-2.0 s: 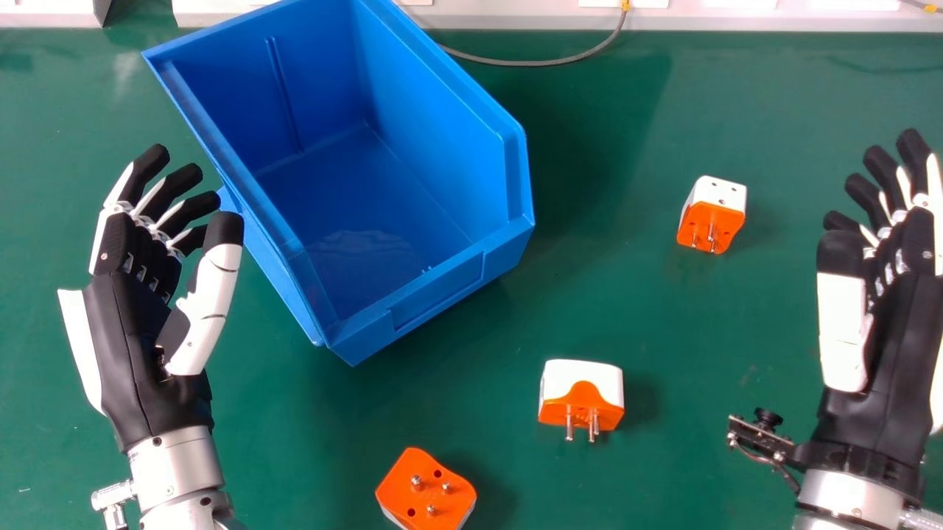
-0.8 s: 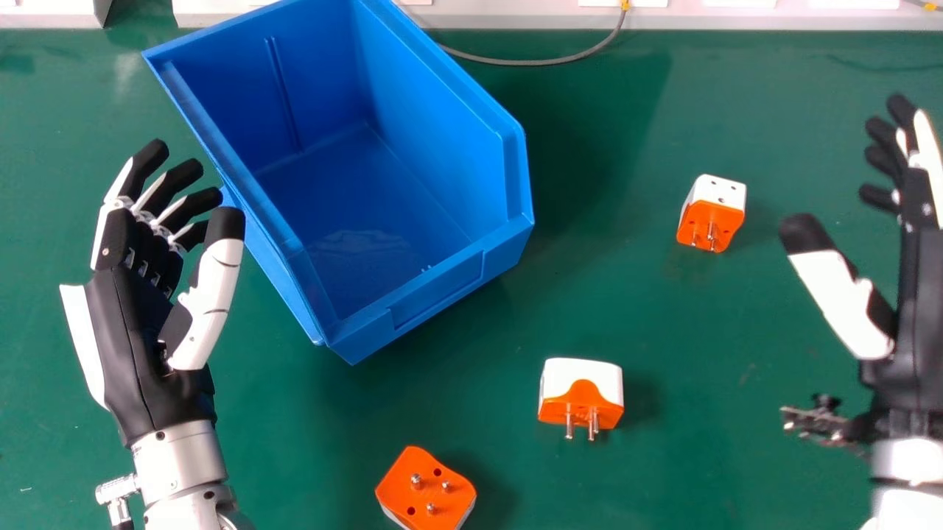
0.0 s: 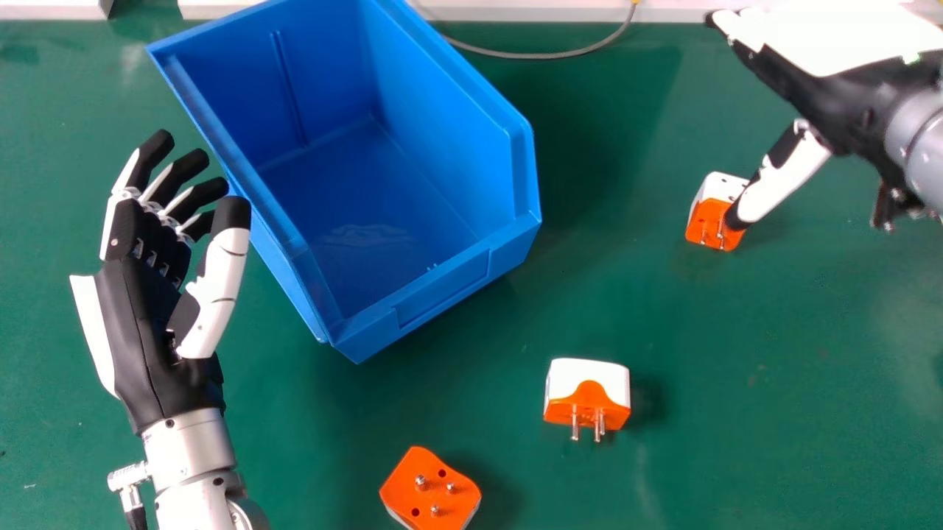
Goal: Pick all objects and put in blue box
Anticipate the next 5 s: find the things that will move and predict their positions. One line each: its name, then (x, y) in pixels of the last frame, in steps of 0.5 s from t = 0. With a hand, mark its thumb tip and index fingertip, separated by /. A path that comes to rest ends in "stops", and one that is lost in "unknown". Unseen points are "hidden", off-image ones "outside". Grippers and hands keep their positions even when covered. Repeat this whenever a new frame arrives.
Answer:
white and orange plug adapter: (722, 209) (722, 209) (722, 209) (722, 209) (722, 209) (722, 221) (725, 227) (728, 231) (731, 234) (731, 234) (753, 244)
right robot hand: (732, 222)/(709, 18) (802, 250)/(728, 102) (778, 280)/(693, 149) (759, 294)/(670, 166) (750, 294)/(659, 172) (751, 298)/(660, 194) (742, 283)/(666, 197) (731, 263)/(673, 196) (721, 247)/(679, 195) (717, 247)/(679, 198) (743, 260)/(712, 214)

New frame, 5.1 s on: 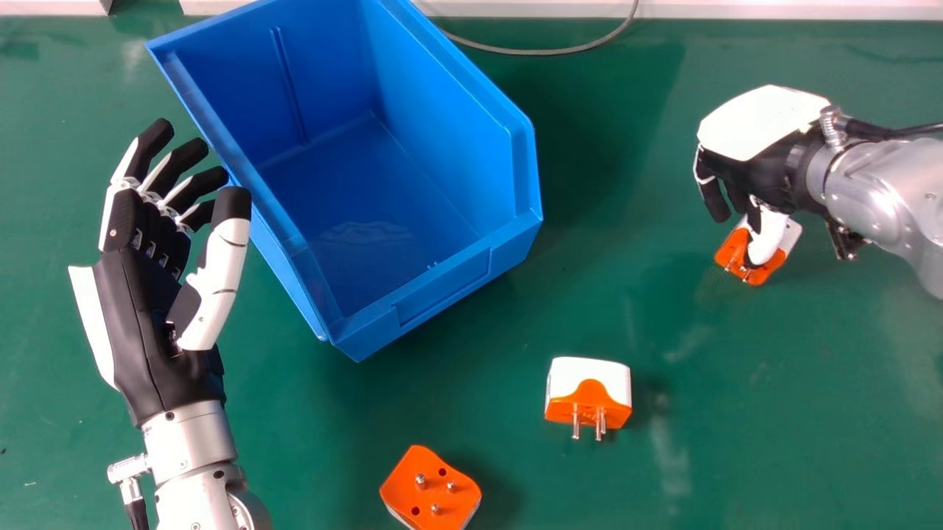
white and orange plug adapter: (759, 246) (749, 249) (739, 252) (731, 255) (727, 252) (725, 249) (725, 246) (721, 239) (715, 231) (715, 227) (747, 249)
right robot hand: (750, 264)/(721, 218) (757, 281)/(702, 214) (765, 298)/(684, 209) (768, 316)/(668, 211) (756, 302)/(681, 221) (748, 282)/(694, 221) (743, 272)/(700, 216) (734, 259)/(696, 203) (722, 243)/(687, 187) (719, 236)/(688, 181) (766, 286)/(723, 225)

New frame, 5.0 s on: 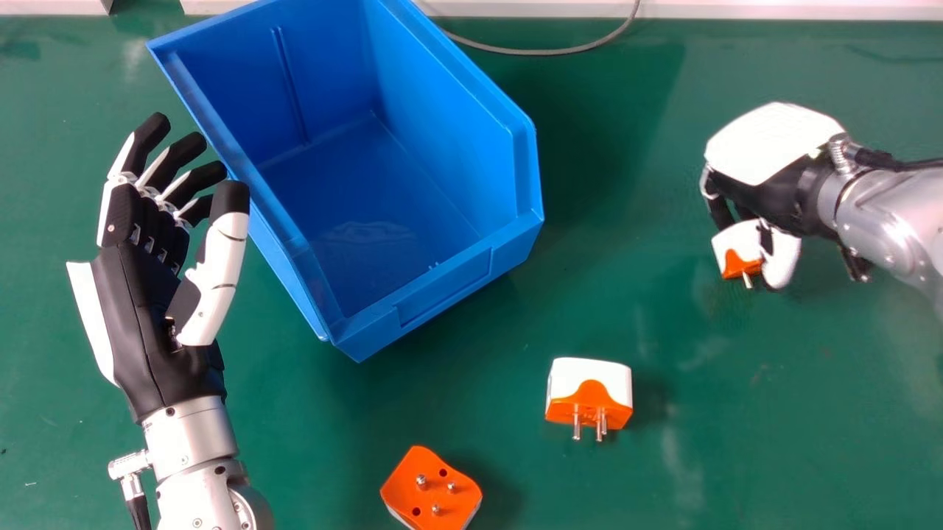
white and orange plug adapter: (747, 249) (740, 239) (738, 237) (759, 256) (763, 256) (753, 241) (749, 233) (735, 213) (701, 178) (674, 142) (645, 104)
right robot hand: (766, 286)/(723, 225) (778, 320)/(689, 187) (778, 330)/(676, 181) (806, 344)/(690, 202) (790, 309)/(688, 196) (765, 287)/(699, 206) (757, 281)/(716, 222) (735, 263)/(700, 201) (695, 231)/(663, 160) (655, 199)/(636, 112) (615, 166)/(607, 63)

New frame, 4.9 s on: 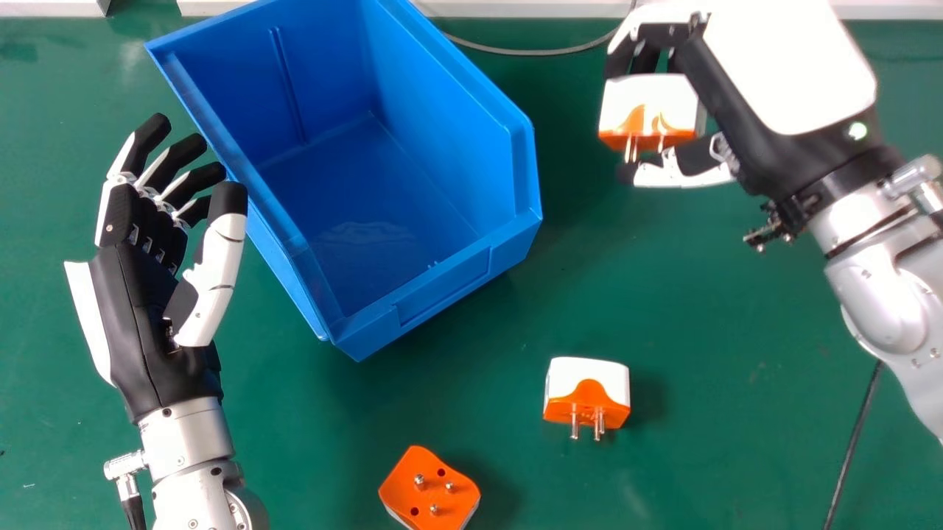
white and orange plug adapter: (651, 113) (622, 68) (497, 63) (427, 110) (421, 215) (424, 216) (407, 186) (392, 170) (373, 191) (361, 203) (361, 203)
left robot hand: (230, 187)/(164, 118) (229, 187)/(161, 119) (228, 191)/(161, 123) (220, 194)/(152, 129) (213, 194)/(144, 130) (219, 193)/(148, 127) (222, 194)/(152, 128) (220, 195)/(151, 130) (218, 197)/(149, 131) (217, 207)/(148, 140) (221, 216)/(154, 148)
right robot hand: (622, 174)/(614, 74) (590, 137)/(578, 22) (471, 138)/(445, 16) (413, 182)/(373, 74) (422, 275)/(371, 197) (426, 274)/(375, 200) (409, 243)/(360, 168) (413, 206)/(334, 99) (425, 206)/(313, 53) (423, 242)/(343, 11) (535, 309)/(623, 0)

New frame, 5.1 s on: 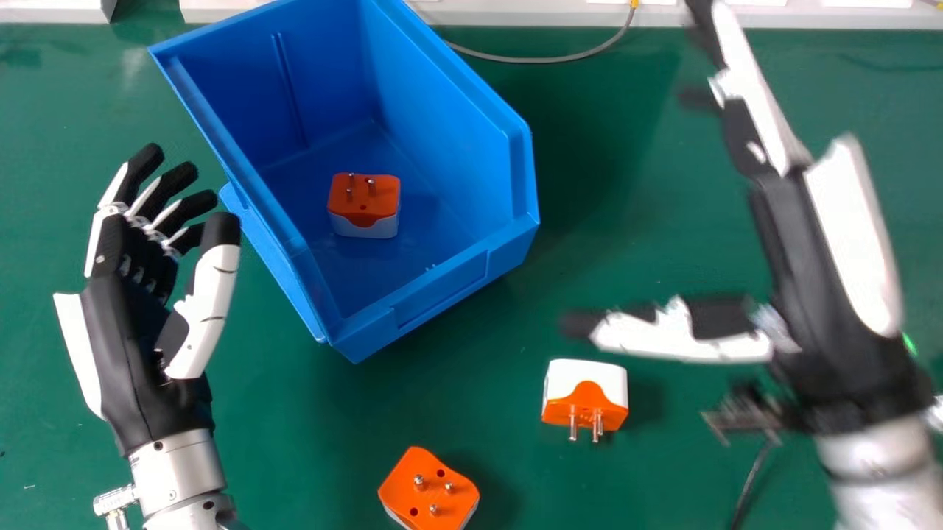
white and orange plug adapter: (585, 395) (585, 395) (585, 395) (585, 395) (585, 395) (585, 395) (585, 409) (586, 417) (585, 414) (580, 373) (570, 335)
left robot hand: (222, 218)/(156, 149) (237, 219)/(172, 150) (230, 206)/(164, 138) (225, 194)/(156, 125) (225, 190)/(155, 122) (233, 193)/(162, 125) (230, 189)/(158, 123) (224, 187)/(151, 121) (219, 185)/(145, 119) (222, 182)/(149, 117) (224, 179)/(152, 115)
right robot hand: (563, 324)/(690, 0) (634, 520)/(666, 272) (573, 508)/(586, 302) (547, 477)/(536, 286) (586, 478)/(548, 311) (582, 498)/(533, 337) (560, 488)/(528, 348) (553, 481)/(536, 367) (547, 467)/(544, 373) (534, 424)/(543, 324) (517, 386)/(538, 282)

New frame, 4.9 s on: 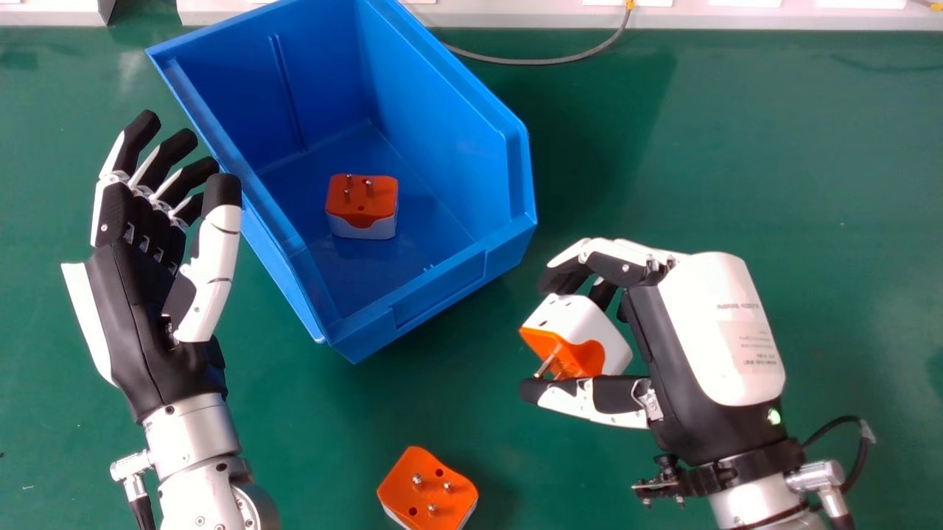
white and orange plug adapter: (361, 203) (361, 203) (361, 203) (361, 203) (361, 203) (361, 203) (361, 203) (362, 198) (364, 178) stops
white and orange plug adapter: (576, 340) (545, 316) (488, 266) (414, 198) (388, 174) (393, 180) (399, 183) (394, 190) (356, 239) (360, 242) (363, 245)
left robot hand: (224, 180)/(152, 115) (225, 176)/(155, 114) (225, 173)/(154, 110) (223, 168)/(150, 105) (220, 166)/(146, 103) stops
right robot hand: (523, 390)/(542, 286) (495, 367)/(519, 267) (441, 319)/(458, 222) (371, 255)/(371, 160) (352, 230)/(342, 142) (367, 232)/(351, 153) (380, 231)/(359, 161) (385, 225)/(350, 144) (391, 247)/(325, 91) (426, 328)/(420, 124) (460, 409)/(514, 158)

